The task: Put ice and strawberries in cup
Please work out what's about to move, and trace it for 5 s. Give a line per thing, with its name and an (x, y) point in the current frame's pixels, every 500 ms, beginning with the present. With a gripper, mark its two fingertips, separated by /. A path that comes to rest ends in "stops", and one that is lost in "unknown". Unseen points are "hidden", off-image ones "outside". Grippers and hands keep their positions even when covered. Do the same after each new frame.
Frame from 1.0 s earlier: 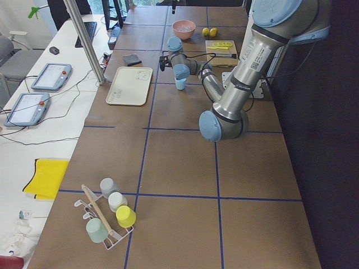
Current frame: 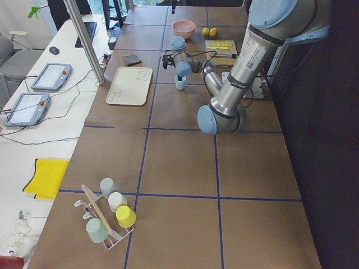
robot's left gripper: (181, 80)/(181, 72) (177, 84)/(177, 73) (166, 111)/(169, 100) (152, 149)/(161, 138) (156, 173)/(164, 157) (170, 181)/(176, 162) (176, 186)/(181, 167) (180, 188)/(184, 168) (177, 190)/(181, 170) (181, 192)/(183, 171) (166, 193)/(170, 172)
robot's right gripper: (174, 14)/(174, 10) (174, 14)/(174, 10) (173, 12)/(173, 8) (174, 11)/(173, 7) (176, 12)/(174, 8) (175, 12)/(174, 7) (176, 8)/(174, 4) stops

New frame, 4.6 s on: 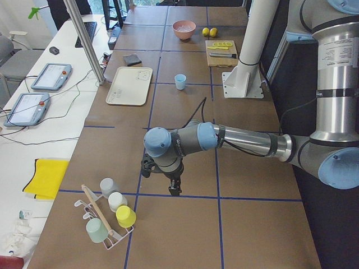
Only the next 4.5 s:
robot's left gripper: (179, 191)/(181, 171) (164, 194)/(168, 173) (156, 193)/(163, 173) (158, 189)/(163, 169) (160, 191)/(164, 170) (161, 192)/(166, 172) (163, 194)/(167, 173) (162, 195)/(165, 175) (162, 197)/(164, 176) (160, 196)/(162, 175)

